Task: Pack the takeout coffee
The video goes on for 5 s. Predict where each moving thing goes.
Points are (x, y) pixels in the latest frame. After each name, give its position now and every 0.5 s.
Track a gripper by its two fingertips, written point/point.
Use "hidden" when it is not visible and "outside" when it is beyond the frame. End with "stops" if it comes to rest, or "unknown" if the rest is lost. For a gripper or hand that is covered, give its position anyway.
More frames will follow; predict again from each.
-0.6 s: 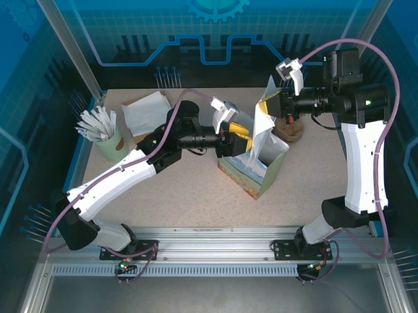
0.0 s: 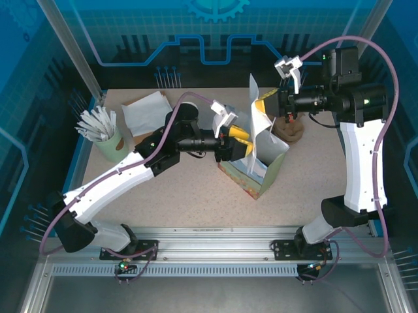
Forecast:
white paper napkin: (257, 122) (257, 122) (256, 122) (259, 125) (259, 128) (257, 127) (252, 121) (254, 130) (256, 136) stops
robot's left gripper: (249, 137)/(253, 146) (259, 142)/(264, 150) (256, 138)/(261, 148) (248, 136)/(255, 148) (229, 127)/(239, 138) (211, 122)/(222, 131) (208, 125)/(219, 132) (208, 126)/(219, 133) (197, 129)/(210, 136) (149, 137)/(172, 134) (128, 142)/(151, 135)
robot's right gripper: (256, 104)/(257, 104) (254, 104)/(254, 104) (251, 102)/(251, 102) (255, 103)/(255, 103) (266, 112)/(266, 112) (253, 106)/(253, 106) (253, 113)/(253, 112) (261, 134)/(268, 128) (255, 140)/(265, 134) (307, 121)/(335, 123) (307, 144)/(331, 151)

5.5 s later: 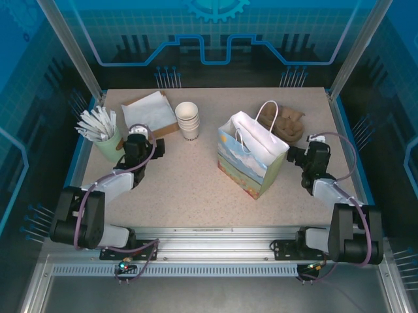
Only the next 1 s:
robot's right gripper: (295, 148)/(318, 153) (290, 147)/(314, 150) (283, 146)/(306, 147)

